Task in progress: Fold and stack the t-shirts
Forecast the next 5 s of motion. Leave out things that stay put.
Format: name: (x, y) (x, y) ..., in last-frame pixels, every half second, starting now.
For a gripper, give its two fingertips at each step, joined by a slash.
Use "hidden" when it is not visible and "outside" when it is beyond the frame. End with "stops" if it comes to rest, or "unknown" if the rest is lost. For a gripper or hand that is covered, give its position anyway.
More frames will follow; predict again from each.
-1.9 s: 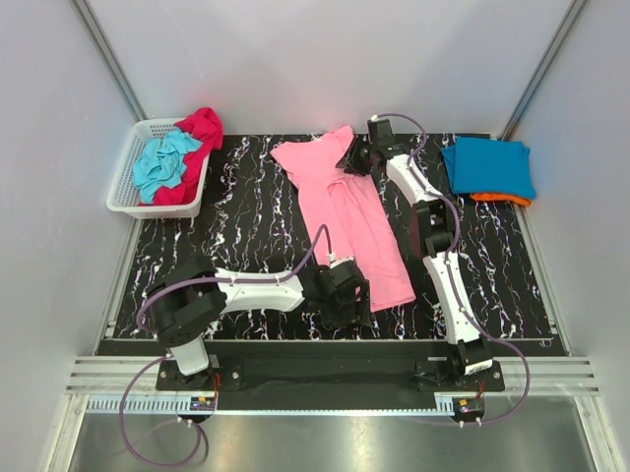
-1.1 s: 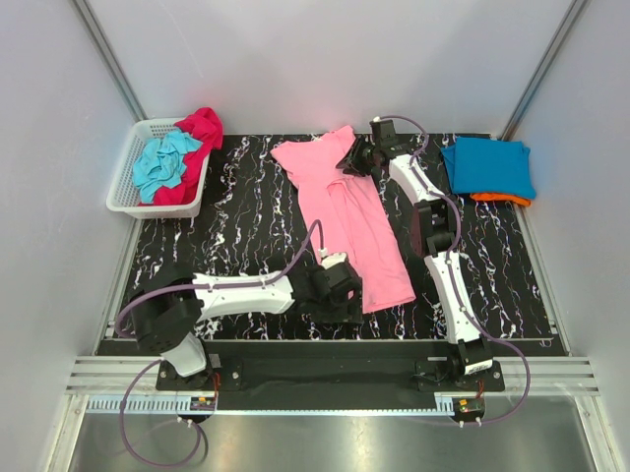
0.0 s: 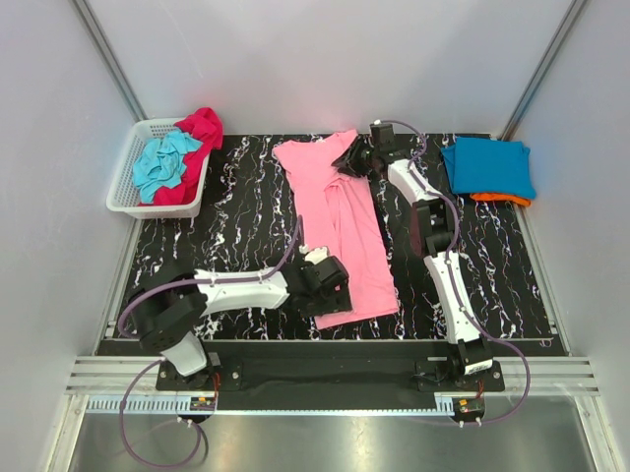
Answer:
pink t-shirt: (341, 227) (340, 230) (339, 233) (339, 234) (339, 234) (339, 234) (339, 234) (341, 237) (343, 240) (343, 240) (340, 245)
robot's left gripper: (322, 313)/(349, 308) (310, 317)/(338, 311) (299, 318)/(327, 312) (293, 295)/(323, 289) (276, 299)/(304, 288) (289, 310)/(314, 299) (300, 315)/(322, 303) (298, 318)/(317, 308) (296, 328)/(311, 320) (309, 330)/(309, 330) (295, 334)/(295, 334)
robot's right gripper: (333, 164)/(339, 170) (340, 165)/(346, 169) (346, 167)/(355, 171) (363, 159)/(391, 166) (382, 271)/(398, 274) (382, 309)/(398, 314) (372, 317)/(385, 324) (378, 327)/(380, 328) (381, 330)/(382, 330) stops

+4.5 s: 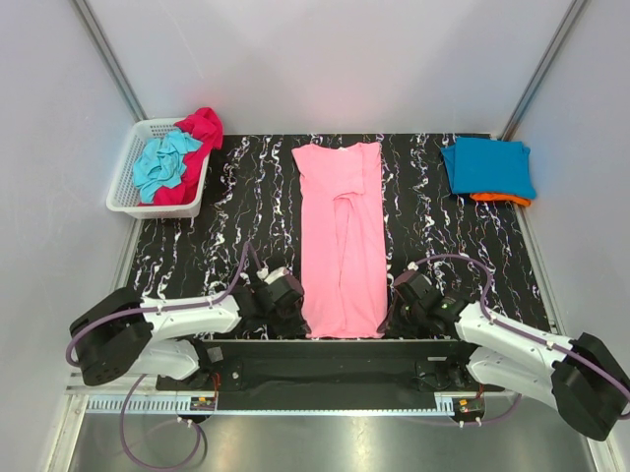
pink t-shirt: (343, 240) (340, 245) (341, 245) (340, 233) (340, 221) (342, 212) (341, 207) stops
robot's left gripper: (309, 330)/(309, 330) (295, 334)/(295, 334) (297, 330)/(297, 330) (299, 321)/(299, 321) (292, 273)/(292, 273) (304, 226)/(304, 226) (302, 207)/(302, 207) (282, 195)/(296, 189) (276, 205)/(294, 197) (285, 259)/(302, 250) (291, 257)/(306, 248)
robot's right gripper: (380, 331)/(381, 331) (384, 329)/(385, 330) (386, 332)/(387, 332) (383, 321)/(385, 321) (377, 267)/(379, 268) (383, 228)/(384, 228) (374, 206)/(375, 206) (377, 189)/(389, 192) (379, 219)/(398, 223) (374, 255)/(394, 261) (371, 259)/(389, 263)

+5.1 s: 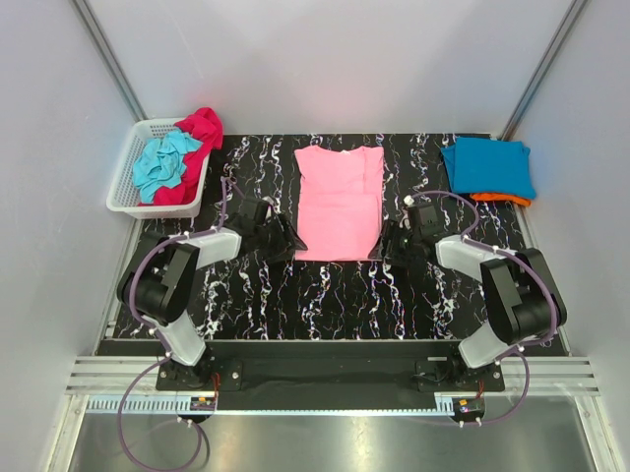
pink t-shirt: (340, 205) (341, 206) (344, 209) (343, 228) (341, 254) (342, 253) (343, 251) (345, 249) (346, 246) (345, 239) (345, 233)
robot's left gripper: (292, 256)/(307, 247) (297, 254)/(305, 249) (301, 256)/(301, 256) (297, 278)/(297, 278) (296, 304)/(296, 304) (291, 303)/(291, 303) (295, 263)/(295, 263) (293, 237)/(293, 237) (305, 216)/(305, 216) (301, 213)/(301, 213) (271, 206)/(289, 202)
robot's right gripper: (370, 256)/(388, 261) (371, 253)/(382, 256) (382, 265)/(382, 265) (385, 285)/(385, 285) (386, 311)/(386, 311) (396, 305)/(396, 305) (402, 283)/(402, 283) (391, 241)/(391, 241) (397, 224)/(397, 224) (386, 211)/(386, 211) (389, 188)/(404, 192)

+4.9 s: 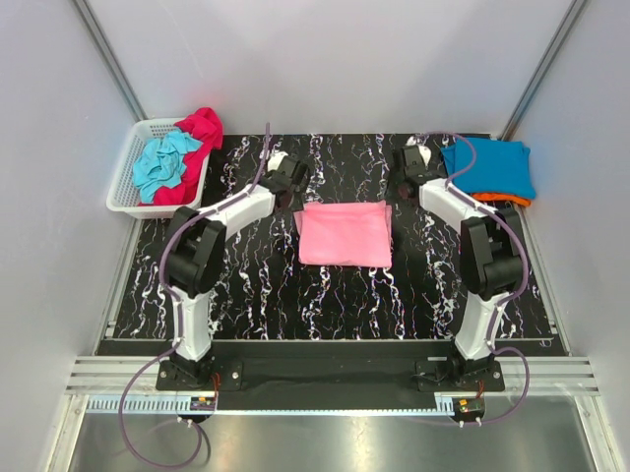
pink t-shirt: (345, 233) (345, 233) (345, 233) (345, 233) (345, 233) (345, 233) (345, 233) (344, 234) (326, 241) stops
robot's left gripper: (275, 209)/(292, 206) (290, 200)/(309, 196) (307, 217)/(326, 213) (305, 204)/(323, 199) (299, 199)/(317, 194) (312, 200)/(333, 196) (310, 251)/(330, 247) (305, 256)/(325, 251) (285, 264)/(306, 259) (273, 246)/(301, 239) (254, 255)/(282, 244)
robot's right gripper: (386, 196)/(400, 200) (388, 189)/(402, 192) (371, 202)/(382, 205) (366, 208)/(374, 210) (366, 198)/(374, 199) (374, 226)/(383, 227) (364, 243)/(372, 245) (369, 253)/(377, 255) (389, 261)/(400, 264) (374, 242)/(397, 249) (353, 235)/(369, 240)

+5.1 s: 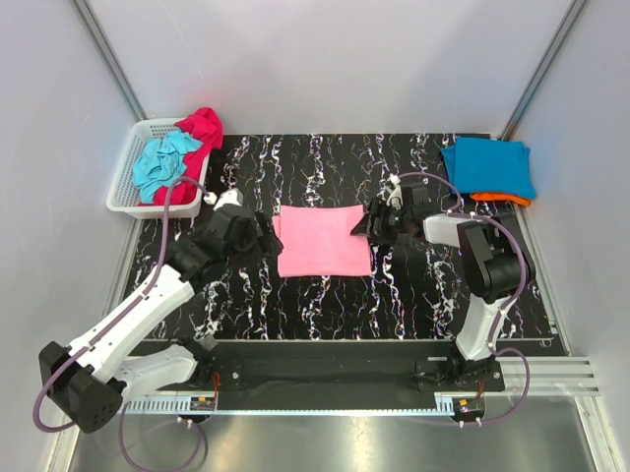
pink t-shirt: (324, 242) (324, 242) (346, 221) (408, 180) (466, 158) (486, 154) (488, 161) stops
robot's right gripper: (352, 234)/(367, 239) (361, 240)/(361, 240) (377, 205)/(377, 205) (438, 161)/(438, 161) (498, 126)/(498, 126) (531, 142)/(531, 142) (518, 147)/(539, 156) (463, 151)/(486, 160) (383, 218)/(407, 220) (366, 250)/(389, 250) (359, 251)/(382, 251)

